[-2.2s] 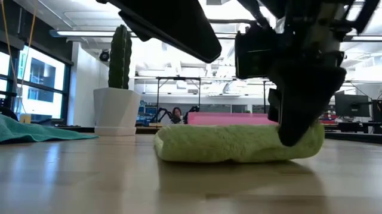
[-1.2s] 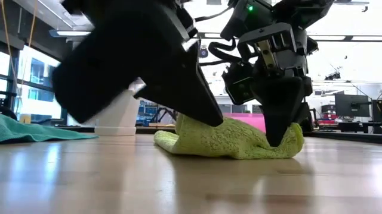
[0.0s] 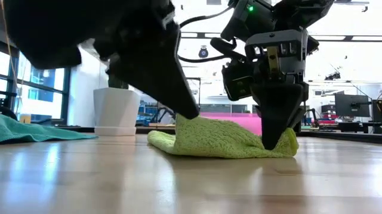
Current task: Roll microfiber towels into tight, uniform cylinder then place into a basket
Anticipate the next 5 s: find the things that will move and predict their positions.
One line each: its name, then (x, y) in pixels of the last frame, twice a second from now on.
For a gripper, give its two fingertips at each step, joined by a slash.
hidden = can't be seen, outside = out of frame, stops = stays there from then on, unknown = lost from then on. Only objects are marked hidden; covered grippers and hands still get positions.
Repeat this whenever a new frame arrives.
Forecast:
robot's left gripper: (198, 105)/(199, 106) (207, 89)/(208, 95) (199, 109)/(203, 118) (188, 139)/(185, 152) (189, 131)/(190, 137) (205, 88)/(205, 96) (182, 136)/(188, 148) (194, 137)/(198, 144) (191, 129)/(193, 131) (209, 105)/(211, 114) (203, 133)/(210, 150)

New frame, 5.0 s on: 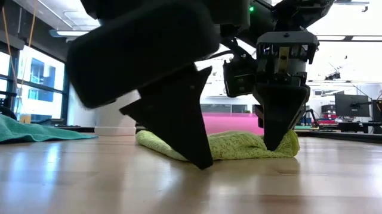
green microfiber towel: (219, 146) (218, 146) (201, 140) (192, 144) (183, 147) (175, 148) (173, 149) (178, 149) (212, 152) (223, 157) (211, 158)
robot's left gripper: (203, 133)/(210, 150) (203, 139)/(203, 139) (194, 127)/(195, 127) (174, 134)/(175, 134) (169, 140)/(170, 140) (158, 143)/(159, 143) (158, 142)/(159, 142) (157, 147)/(157, 147) (170, 172)/(170, 172) (114, 183)/(112, 184) (102, 183)/(100, 184)
robot's right gripper: (269, 151)/(269, 151) (269, 150)/(269, 151) (257, 141)/(256, 141) (256, 140)/(255, 140) (255, 134)/(252, 135) (278, 107)/(250, 108) (260, 136)/(242, 125) (289, 132)/(274, 121) (280, 59)/(269, 55) (210, 62)/(204, 61) (199, 122)/(193, 117)

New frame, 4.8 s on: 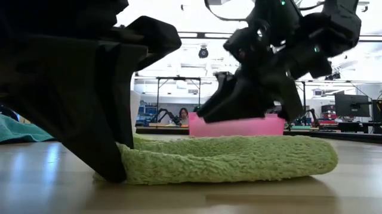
green microfiber towel: (218, 159) (200, 158) (200, 157) (202, 157) (207, 157) (213, 158) (211, 158) (198, 160) (187, 163) (204, 139) (203, 128)
robot's left gripper: (104, 184)/(103, 185) (98, 176)/(97, 177) (98, 170)/(97, 171) (113, 159)/(112, 159) (118, 157)/(117, 158) (141, 157)/(140, 158) (137, 159)/(136, 160) (137, 158)/(136, 159) (123, 159)/(122, 160) (144, 126)/(144, 126) (89, 61)/(86, 55)
robot's right gripper: (204, 118)/(198, 113) (205, 135)/(199, 130) (222, 126)/(214, 123) (294, 95)/(270, 92) (367, 137)/(299, 120) (324, 157)/(264, 126) (347, 178)/(291, 138) (289, 172)/(257, 146) (276, 177)/(266, 170) (348, 185)/(347, 185) (342, 166)/(341, 166)

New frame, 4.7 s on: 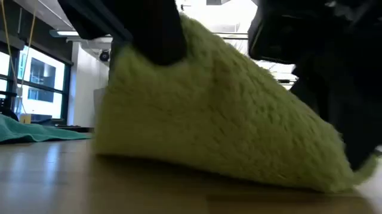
green microfiber towel: (218, 122) (193, 132) (168, 141) (170, 153) (160, 155) (162, 153) (164, 152) (163, 157) (169, 161) (177, 162) (176, 162)
robot's left gripper: (183, 46)/(184, 45) (48, 83)/(43, 79) (173, 31)/(174, 29) (140, 133)/(140, 133) (104, 164)/(104, 164) (92, 181)/(92, 181) (89, 183)/(89, 183) (90, 183)/(90, 183) (84, 175)/(84, 175) (83, 169)/(83, 169) (83, 168)/(83, 168)
robot's right gripper: (345, 169)/(344, 170) (315, 158)/(315, 159) (256, 145)/(256, 145) (252, 144)/(252, 145) (237, 125)/(234, 134) (344, 89)/(282, 100) (262, 125)/(242, 113) (234, 157)/(219, 145) (264, 177)/(240, 165) (309, 171)/(275, 161) outside/(351, 134)

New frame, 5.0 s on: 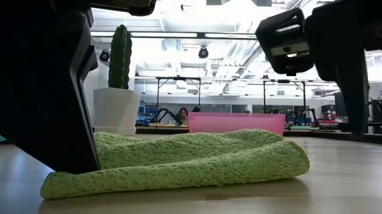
green microfiber towel: (176, 162) (175, 164) (159, 168) (154, 166) (157, 161) (155, 154) (153, 148) (164, 143) (184, 142) (191, 143) (215, 148)
robot's left gripper: (83, 168)/(83, 168) (86, 168)/(85, 168) (84, 172)/(84, 172) (73, 174)/(73, 174) (77, 46)/(77, 46) (68, 12)/(68, 12) (125, 113)/(125, 113) (131, 118)/(131, 118) (152, 120)/(152, 120) (136, 156)/(136, 156) (83, 204)/(83, 204)
robot's right gripper: outside/(353, 133) (322, 182)/(246, 143) (273, 190)/(237, 167) (271, 191)/(269, 190) (286, 179)/(286, 179) (256, 138)/(256, 138) (232, 134)/(232, 134) (231, 131)/(231, 132) (236, 131)/(236, 132) (251, 127)/(248, 138) outside

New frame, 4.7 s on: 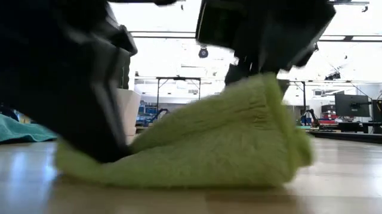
green microfiber towel: (194, 144) (225, 149) (256, 155) (280, 162) (279, 164) (279, 160) (273, 162) (269, 165) (275, 166) (285, 162) (305, 157)
robot's left gripper: (105, 175)/(105, 175) (101, 201)/(101, 201) (186, 197)/(186, 197) (230, 183)/(230, 183) (233, 182)/(233, 182) (235, 181)/(235, 181) (239, 180)/(239, 180) (239, 180)/(239, 180) (243, 164)/(243, 164) (248, 79)/(248, 79) (243, 45)/(243, 45)
robot's right gripper: (271, 76)/(255, 108) outside outside outside/(375, 87) outside/(337, 119) outside outside/(336, 131) outside/(302, 144) outside/(364, 194) outside outside

